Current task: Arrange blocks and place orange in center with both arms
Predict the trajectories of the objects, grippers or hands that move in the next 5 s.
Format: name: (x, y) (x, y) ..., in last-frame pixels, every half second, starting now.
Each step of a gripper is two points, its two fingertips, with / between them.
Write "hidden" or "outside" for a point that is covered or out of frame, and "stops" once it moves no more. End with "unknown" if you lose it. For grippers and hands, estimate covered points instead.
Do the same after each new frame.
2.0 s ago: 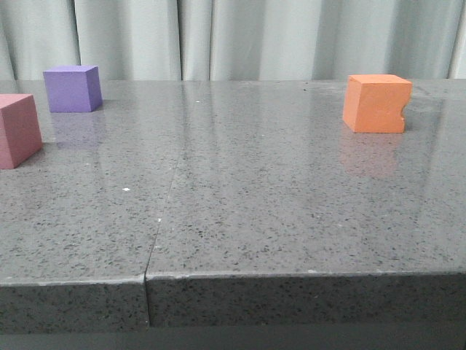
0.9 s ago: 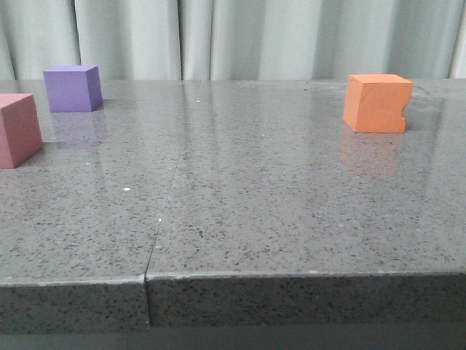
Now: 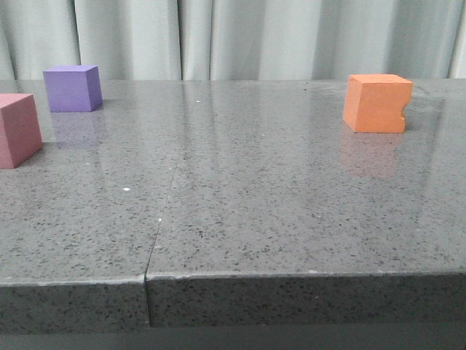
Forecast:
orange block: (377, 103) (377, 103) (377, 103) (377, 103) (377, 103) (373, 100) (354, 84) (325, 64) (243, 91) (237, 103) (234, 105)
robot's right gripper: outside outside (405, 2)/outside (362, 39)/(414, 46) (355, 80)/(405, 85) (355, 106)/(394, 110) (353, 106)/(391, 110) (302, 65)/(339, 74) (223, 91)/(261, 99) (215, 102)/(255, 111) (203, 65)/(248, 79)

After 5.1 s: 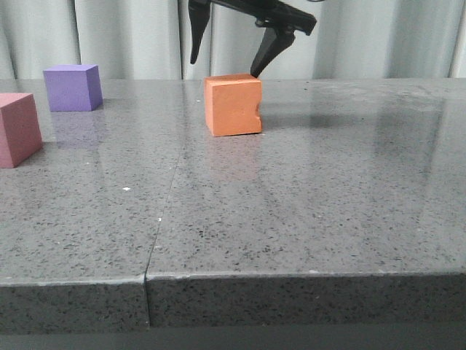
robot's left gripper: outside outside outside outside outside outside outside outside outside outside (200, 2)/(223, 11)
robot's right gripper: (202, 59)/(247, 73) outside outside (359, 27)/(359, 27) (451, 73)/(451, 73) outside outside stops

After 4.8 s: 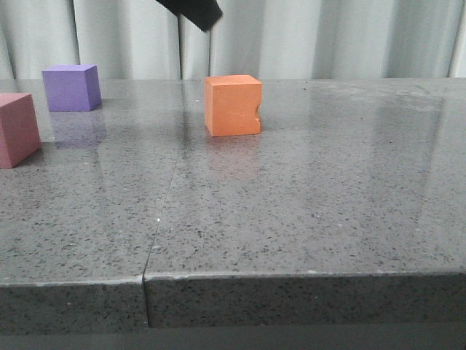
orange block: (233, 105) (233, 105) (233, 105) (233, 104) (220, 92) (148, 53) (73, 31) (38, 48) (36, 82) (38, 96) (40, 100)
robot's left gripper: outside (210, 31)/(232, 42) (214, 55)/(233, 70) (217, 59)/(229, 68) (217, 48)/(232, 55) outside outside outside outside/(36, 41) (1, 53)/(40, 55) outside/(50, 61)

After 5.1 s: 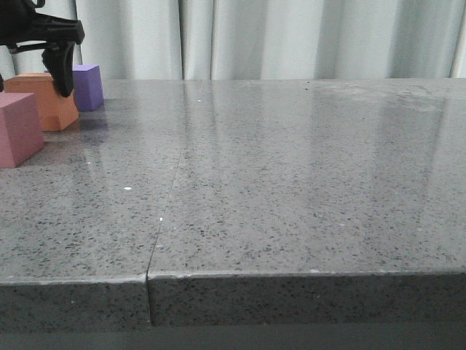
robot's left gripper: outside/(49, 59) outside outside outside outside outside outside outside outside stops

